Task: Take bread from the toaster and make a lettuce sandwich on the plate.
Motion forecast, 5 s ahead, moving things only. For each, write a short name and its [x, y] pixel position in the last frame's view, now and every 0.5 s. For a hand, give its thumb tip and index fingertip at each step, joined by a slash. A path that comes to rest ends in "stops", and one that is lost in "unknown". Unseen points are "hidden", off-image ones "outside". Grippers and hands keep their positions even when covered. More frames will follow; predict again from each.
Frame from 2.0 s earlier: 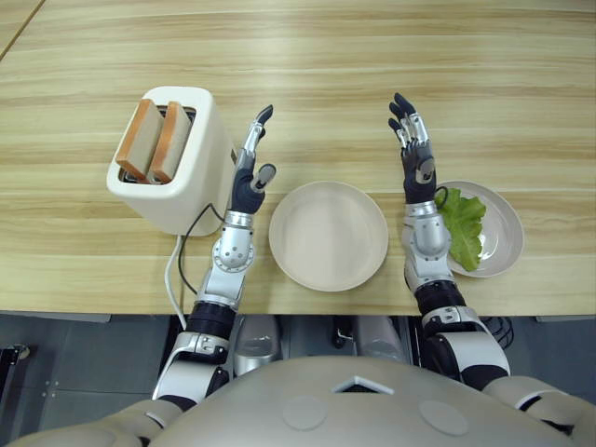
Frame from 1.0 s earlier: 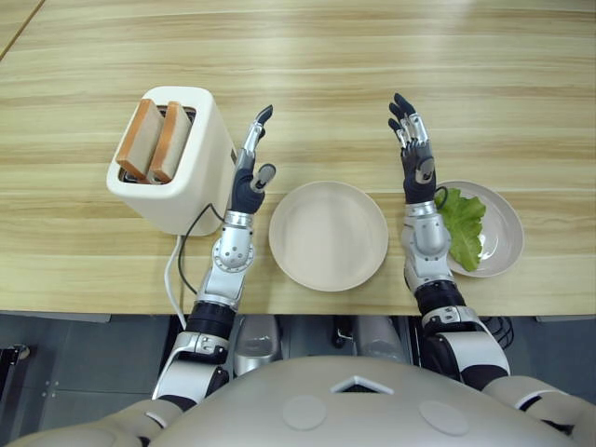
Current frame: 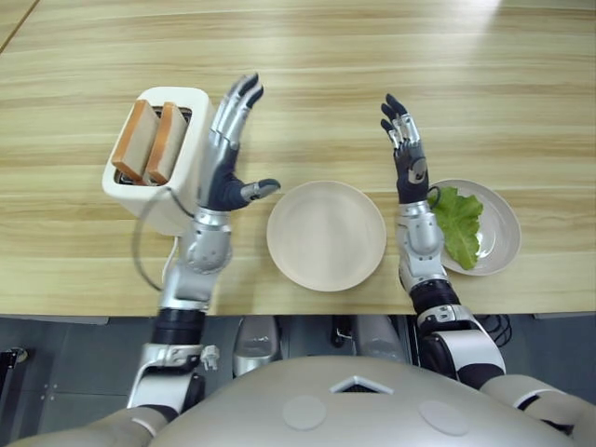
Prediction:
slice of white bread: [143, 146] [143, 146] [143, 146] [142, 146] [142, 145] [144, 138] [152, 114] [178, 110] [276, 183] [338, 227] [341, 230]
left robot hand: [277, 185]/[261, 88] [138, 146]/[74, 63] [131, 155]/[80, 108] [132, 156]/[120, 142] [129, 153]/[122, 140] [132, 133]/[122, 121] [133, 70]/[113, 64] [155, 37]/[131, 36] [267, 132]/[260, 124] [336, 188]/[338, 173] [325, 183]/[322, 147]
right robot hand: [420, 162]/[388, 96] [408, 159]/[375, 95] [404, 157]/[371, 94] [404, 158]/[372, 94] [404, 159]/[372, 93] [405, 159]/[374, 92] [414, 153]/[386, 86] [431, 148]/[407, 79] [484, 145]/[469, 69] [512, 145]/[505, 62] [511, 147]/[504, 60]

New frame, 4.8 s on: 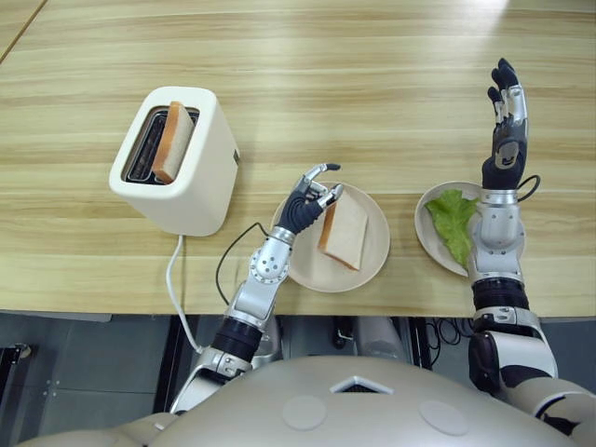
green lettuce leaf: [457, 225] [457, 225] [458, 226] [454, 223] [453, 223] [453, 223] [455, 214] [457, 204] [459, 195] [432, 180] [383, 188]
small glossy beige plate: [469, 230] [469, 230] [469, 230] [466, 227] [466, 226] [466, 226] [472, 219] [478, 213] stops
left robot hand: [341, 187]/[339, 167] [302, 176]/[297, 116] [285, 174]/[276, 105] [287, 179]/[280, 117] [293, 182]/[285, 127] [298, 185]/[289, 131] [303, 188]/[294, 135] [306, 191]/[298, 141] [307, 192]/[298, 142] [304, 188]/[294, 137] [281, 176]/[268, 119]
right robot hand: [508, 147]/[502, 61] [514, 146]/[507, 58] [516, 187]/[523, 128] [467, 238]/[481, 186] [449, 245]/[462, 192] [441, 247]/[452, 193] [447, 242]/[451, 205] [458, 233]/[456, 211] [466, 218]/[463, 201] [440, 188]/[437, 171] [390, 195]/[384, 181]

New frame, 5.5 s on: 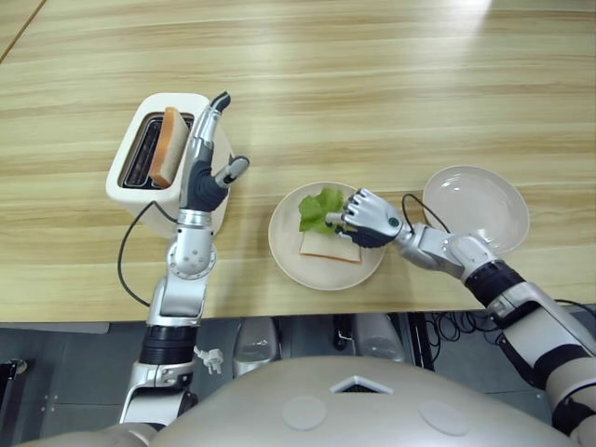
slice of white bread: [171, 151] [171, 151] [171, 151] [171, 150] [171, 149] [170, 150] [166, 129] [266, 89] [321, 171] [337, 212] [335, 218]
green lettuce leaf: [332, 212] [331, 224] [332, 227] [332, 227] [332, 227] [332, 227] [333, 227] stops
left robot hand: [246, 161]/[228, 96] [233, 155]/[210, 84] [231, 155]/[210, 86] [215, 156]/[188, 106] [199, 158]/[166, 126] [170, 155]/[152, 138] [161, 129]/[144, 111] [242, 68]/[235, 45] [313, 145]/[311, 131] [337, 184]/[337, 173] [335, 190]/[335, 180]
right robot hand: [338, 230]/[328, 221] [338, 248]/[327, 237] [336, 271]/[308, 209] [350, 246]/[334, 177] [363, 222]/[359, 146] [372, 209]/[373, 130] [368, 210]/[370, 133] [393, 215]/[399, 122] [380, 274]/[351, 193] [373, 298]/[330, 225] [365, 295]/[325, 231]

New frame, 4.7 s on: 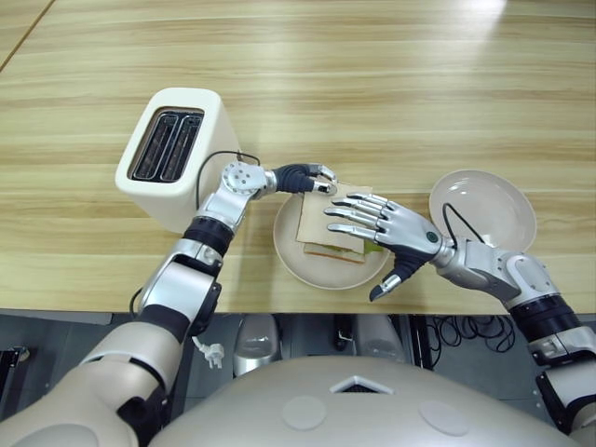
slice of white bread: [336, 232] [336, 232] [336, 232] [335, 232] [333, 231] [333, 231] [333, 231] [334, 231] [336, 227] [334, 208] [332, 172]
slice of white bread: [333, 218] [335, 218] [330, 219] [327, 218] [325, 219] [326, 218] [327, 218] [327, 218] [329, 215] [328, 196] [328, 160]
green lettuce leaf: [338, 228] [338, 228] [338, 228] [337, 228] [335, 227] [335, 227] [335, 227] [336, 227] [338, 223] [336, 204] [336, 167]
large beige plate: [332, 236] [332, 236] [332, 236] [332, 236] [331, 236] [331, 236] [331, 236] [331, 236] [332, 233] [331, 212] [331, 174]
left robot hand: [335, 189]/[335, 179] [335, 191]/[335, 181] [332, 184]/[332, 183] [325, 165]/[329, 172] [311, 160]/[323, 152] [305, 161]/[321, 142] [293, 187]/[308, 167] [283, 261]/[290, 253] [272, 298]/[281, 291] [281, 260]/[288, 251] [284, 217]/[289, 207]
right robot hand: [371, 298]/[329, 227] [360, 293]/[323, 233] [352, 289]/[317, 232] [350, 290]/[314, 234] [350, 285]/[315, 227] [353, 266]/[324, 203] [373, 245]/[353, 194] [396, 243]/[390, 236] [392, 295]/[383, 289] [383, 273]/[373, 266] [375, 226]/[369, 219]

